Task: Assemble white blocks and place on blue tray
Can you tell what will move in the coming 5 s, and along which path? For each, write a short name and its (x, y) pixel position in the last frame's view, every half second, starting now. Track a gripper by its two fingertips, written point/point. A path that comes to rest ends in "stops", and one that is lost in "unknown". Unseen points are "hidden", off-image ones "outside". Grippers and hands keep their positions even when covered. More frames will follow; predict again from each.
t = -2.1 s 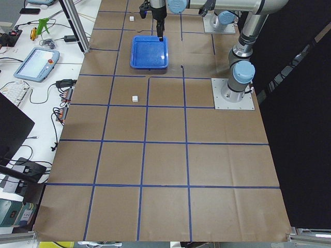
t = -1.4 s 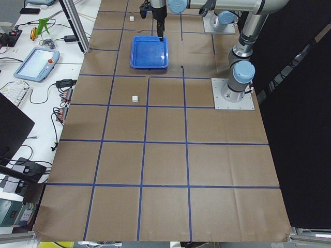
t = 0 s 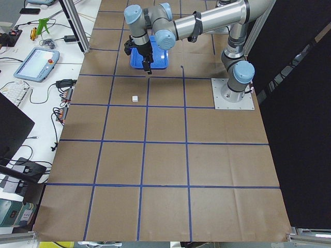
white block: (135, 99) (135, 99) (135, 99) (135, 99) (135, 99) (135, 99) (135, 99) (136, 97) (141, 76) (148, 59) (153, 50)
white block: hidden hidden hidden (132, 19) (132, 19) (132, 19) (132, 19) (132, 19) hidden hidden (131, 7)
robot's left gripper: (150, 74)/(152, 63) (137, 89)/(140, 79) (130, 95)/(133, 84) (131, 100)/(133, 90) (134, 103)/(136, 93) (134, 104)/(137, 95) (135, 103)/(136, 96) (135, 99)/(136, 95) (139, 80)/(141, 76) (147, 59)/(150, 57) (152, 52)/(156, 50)
robot's right gripper: outside outside outside (134, 7)/(124, 7) (136, 15)/(126, 14) (139, 18)/(129, 18) (139, 18)/(130, 19) (138, 19)/(130, 19) (136, 19)/(131, 19) (134, 17)/(130, 17) (133, 9)/(129, 8)

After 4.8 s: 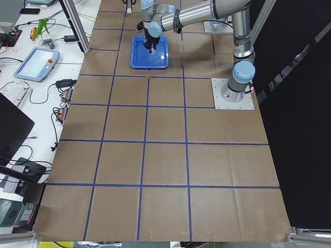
white block: (129, 10) (133, 2) (136, 1) (140, 0) (142, 0) (142, 1) (143, 3) (145, 7) (146, 14) (146, 20) (147, 27)
robot's left gripper: (151, 54)/(155, 51) (152, 50)/(156, 50) (150, 51)/(155, 52) (151, 54)/(155, 54) (151, 56)/(156, 57) (149, 56)/(158, 56) (149, 55)/(159, 56) (147, 50)/(159, 51) (149, 46)/(161, 46) (151, 45)/(163, 45) (150, 44)/(163, 42)
robot's right gripper: (132, 12)/(128, 11) (136, 2)/(132, 2) outside outside outside (145, 0)/(141, 1) (146, 3)/(142, 4) (148, 9)/(144, 9) (150, 17)/(146, 17) (150, 28)/(145, 28) (148, 37)/(144, 37)

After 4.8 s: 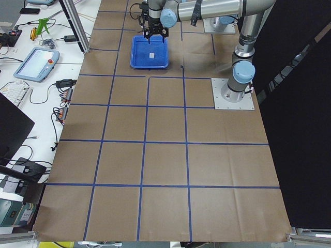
white block: (146, 24) (148, 33) (149, 43) (150, 50) (151, 51) stops
robot's left gripper: (150, 44)/(163, 43) (151, 45)/(163, 41) (154, 44)/(162, 38) (160, 43)/(163, 36) (161, 39)/(162, 30) (158, 39)/(160, 29) (156, 40)/(158, 29) (155, 42)/(156, 31) stops
robot's right gripper: (149, 34)/(144, 33) (149, 42)/(145, 41) (150, 48)/(146, 47) (154, 52)/(149, 51) (155, 52)/(150, 52) stops

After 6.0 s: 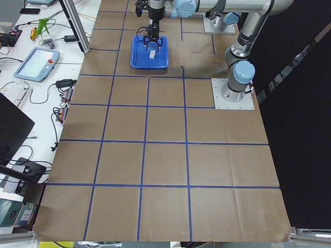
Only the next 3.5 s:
robot's right gripper: (158, 53)/(148, 51) (156, 49)/(144, 48) (154, 38)/(143, 37) (157, 18)/(147, 17) (156, 3)/outside outside outside outside

